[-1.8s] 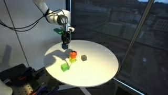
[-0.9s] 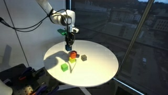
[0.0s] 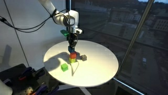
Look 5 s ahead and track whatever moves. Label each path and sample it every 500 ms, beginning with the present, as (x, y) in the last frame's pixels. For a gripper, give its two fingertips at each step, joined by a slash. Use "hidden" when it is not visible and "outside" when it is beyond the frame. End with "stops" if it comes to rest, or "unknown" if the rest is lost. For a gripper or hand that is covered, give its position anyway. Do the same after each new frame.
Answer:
blue cube: (71, 49) (72, 50) (72, 50) (72, 50) (73, 50) (73, 50) (74, 50) stops
gripper: (72, 50)/(70, 47) (73, 50)/(71, 48) (73, 50)/(71, 48) (73, 50)/(71, 48) (73, 50)/(71, 48) (74, 50)/(72, 48) (75, 50)/(73, 48) (75, 51)/(74, 49) stops

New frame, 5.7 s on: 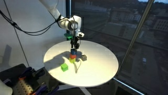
gripper: (75, 51)/(72, 48) (76, 50)/(73, 47) (77, 48)/(73, 45) (75, 47)/(72, 44) (72, 47)/(69, 44) (70, 46)/(66, 43) (68, 46)/(64, 43) (67, 46)/(63, 42) (65, 44)/(62, 41) (62, 44)/(59, 41) (61, 44)/(58, 41)

